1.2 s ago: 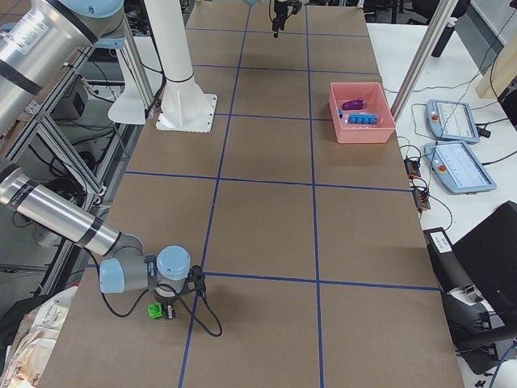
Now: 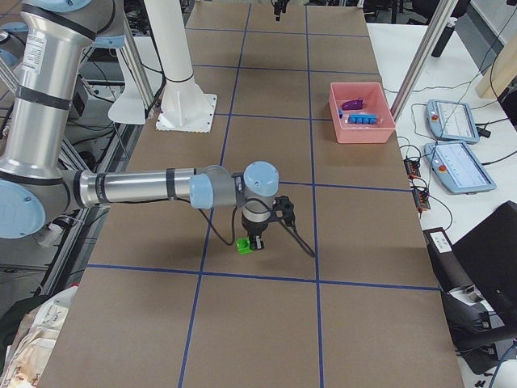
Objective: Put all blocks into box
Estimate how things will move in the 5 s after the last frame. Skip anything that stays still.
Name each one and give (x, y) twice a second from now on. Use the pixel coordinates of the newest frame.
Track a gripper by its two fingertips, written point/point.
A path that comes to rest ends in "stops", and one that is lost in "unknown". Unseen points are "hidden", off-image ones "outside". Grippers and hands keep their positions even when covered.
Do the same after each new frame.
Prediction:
green block: (244, 246) (277, 204) (311, 163) (333, 135) (344, 120) (355, 105) (352, 111) (348, 117) (346, 121) stops
robot's left gripper: (282, 16)/(277, 23) outside/(272, 3) outside outside outside outside outside outside outside outside outside
robot's right gripper: (248, 241)/(251, 250) (294, 195)/(297, 203) (323, 155)/(325, 162) (337, 126)/(339, 132) (351, 108)/(351, 113) (358, 102)/(358, 107) (353, 104)/(354, 110) (353, 97)/(354, 110) (351, 106)/(353, 121) (346, 138)/(350, 156) (320, 184)/(325, 207)

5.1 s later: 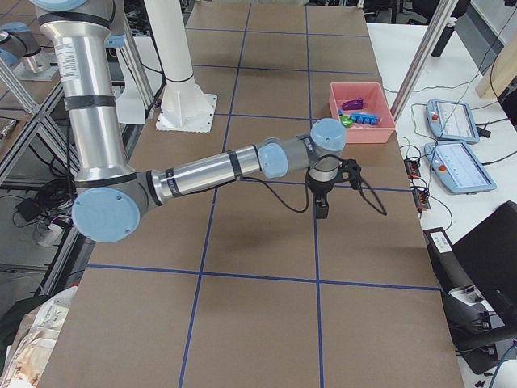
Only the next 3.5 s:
robot's right gripper: (312, 198)/(316, 222) (276, 234)/(277, 262) (261, 234)/(259, 262) (261, 233)/(260, 261) (262, 231)/(260, 259) (265, 226)/(262, 253) stops

